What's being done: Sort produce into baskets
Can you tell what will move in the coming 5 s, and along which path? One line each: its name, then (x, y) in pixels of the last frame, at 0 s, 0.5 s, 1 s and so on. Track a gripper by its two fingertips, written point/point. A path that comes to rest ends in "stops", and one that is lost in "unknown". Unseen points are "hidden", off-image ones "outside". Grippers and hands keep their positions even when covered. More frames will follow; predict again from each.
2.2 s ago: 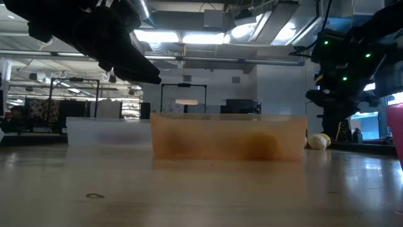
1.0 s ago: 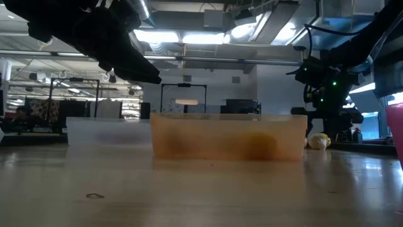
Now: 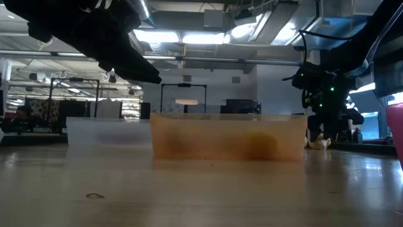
beige pear-shaped vegetable: (317, 142) (319, 142) (320, 142) (322, 130) (329, 85) (348, 49) hidden hidden hidden hidden hidden
robot's right gripper: (313, 141)/(322, 140) (316, 142)/(321, 141) (318, 138)/(323, 138) (314, 130)/(318, 132) (318, 78)/(320, 83) (380, 28)/(380, 39) outside outside outside outside (385, 36)/(378, 67)

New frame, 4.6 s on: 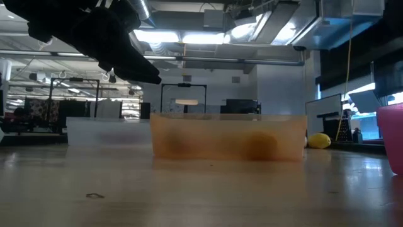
robot's right gripper: outside (352, 49)/(353, 70) (367, 95)/(374, 95) (387, 108)/(394, 104) outside outside outside outside outside (366, 118)/(368, 117) outside

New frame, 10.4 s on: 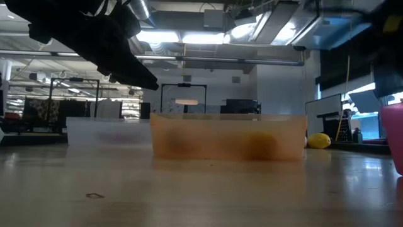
yellow lemon: (319, 141) (319, 141) (319, 141) (319, 141) (319, 141) (319, 141) (319, 141) (319, 141) (321, 141) (326, 141) (328, 141)
robot's left gripper: (158, 86)/(156, 81) (158, 86)/(156, 80) (158, 87)/(156, 80) (158, 86)/(156, 80) (158, 87)/(156, 80) (158, 87)/(156, 80) (158, 87)/(156, 81) (166, 80)/(160, 77) (166, 83)/(162, 81) stops
robot's right gripper: outside outside outside outside outside (341, 80)/(343, 79) (303, 92)/(311, 88) (287, 107)/(298, 103) (293, 131)/(304, 127) (296, 144)/(308, 142) (296, 143)/(302, 142)

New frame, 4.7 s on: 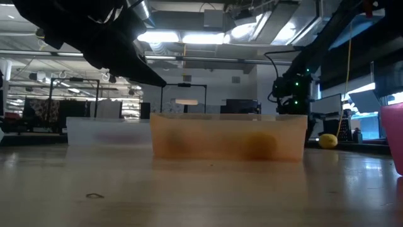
white garlic bulb: hidden hidden hidden hidden hidden (297, 87) (316, 55) (372, 22) hidden hidden hidden
robot's right gripper: (294, 144)/(304, 142) (299, 143)/(304, 143) (289, 135)/(300, 134) (290, 142)/(298, 141) (292, 125)/(296, 125) (293, 84)/(296, 85) (311, 52)/(312, 56) (374, 13)/(367, 23) outside outside outside

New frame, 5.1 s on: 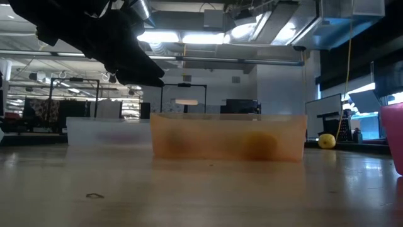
robot's left gripper: (163, 83)/(163, 74) (163, 83)/(163, 74) (163, 83)/(163, 74) (163, 84)/(162, 75) (164, 82)/(161, 77) (165, 83)/(163, 81) stops
robot's right gripper: outside outside/(392, 70) (328, 60)/(325, 58) (308, 67)/(312, 63) (305, 77)/(314, 73) (303, 95)/(314, 90) (306, 120)/(323, 114) (311, 134)/(329, 127) (305, 135)/(324, 130) (309, 141)/(327, 135) (299, 133)/(314, 126)

